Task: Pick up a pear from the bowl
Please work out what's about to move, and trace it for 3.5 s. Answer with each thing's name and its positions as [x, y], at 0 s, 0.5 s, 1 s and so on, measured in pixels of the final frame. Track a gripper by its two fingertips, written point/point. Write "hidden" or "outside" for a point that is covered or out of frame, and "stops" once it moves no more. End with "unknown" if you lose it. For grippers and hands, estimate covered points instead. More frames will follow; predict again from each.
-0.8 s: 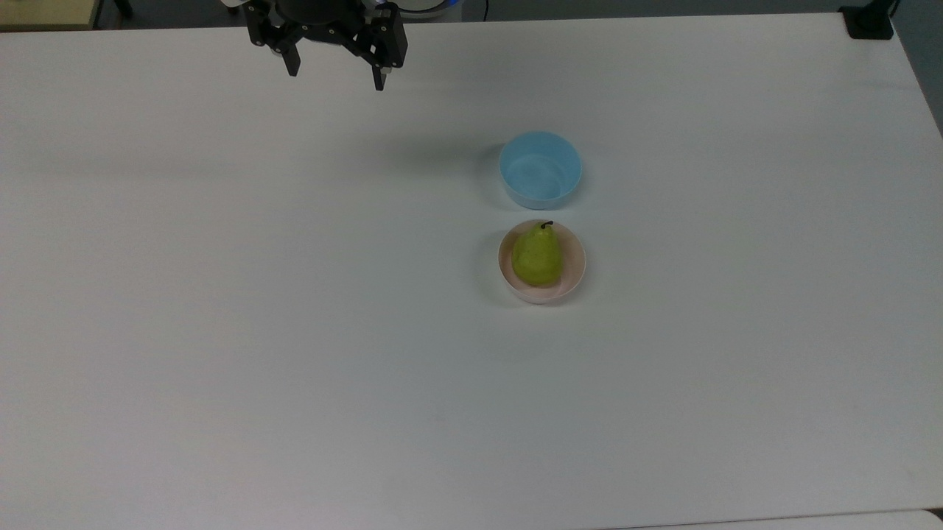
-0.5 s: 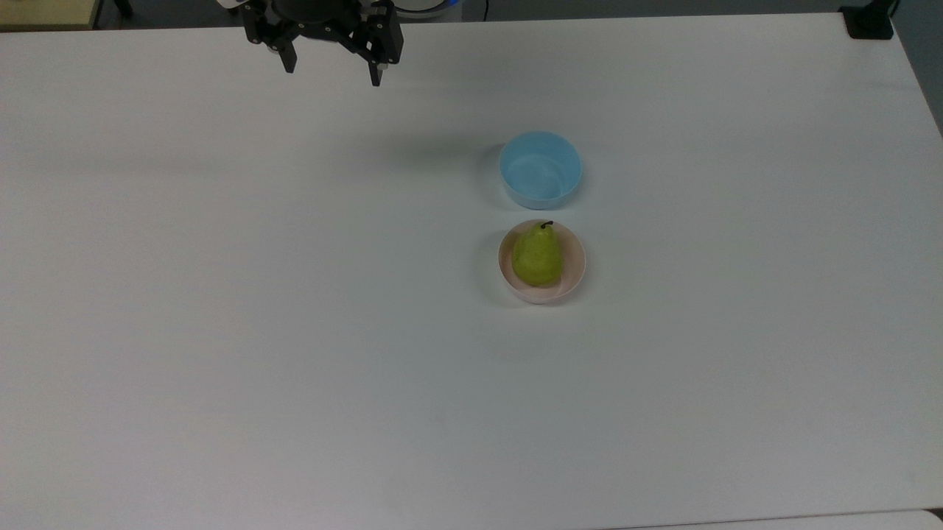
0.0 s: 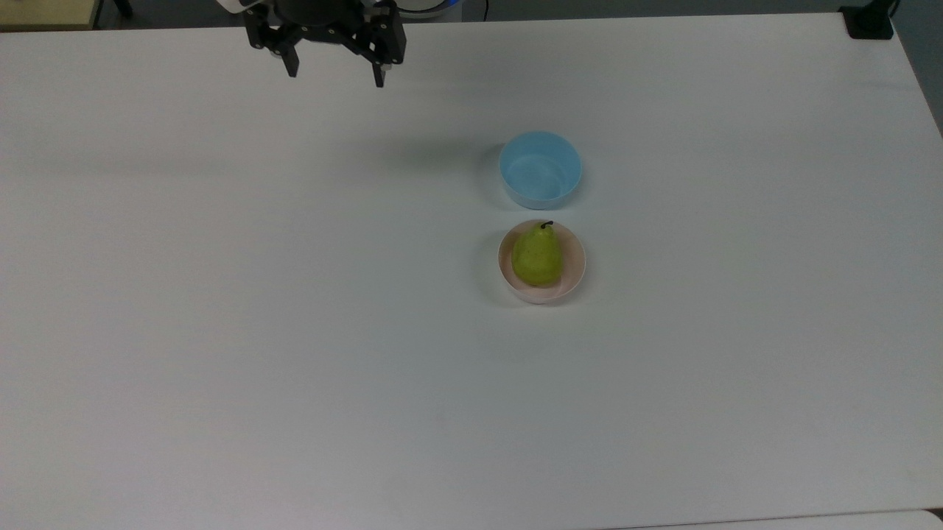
green pear: [538, 255] [538, 255] [538, 255] [535, 257] [536, 249] [449, 235] [373, 248] [365, 269]
gripper: [300, 76]/[377, 84] [420, 148]/[497, 147] [515, 231]/[582, 227] [514, 254]/[560, 251] [520, 256]/[561, 254] [451, 220]/[500, 222] [334, 229]/[379, 235] [340, 264]/[390, 269]

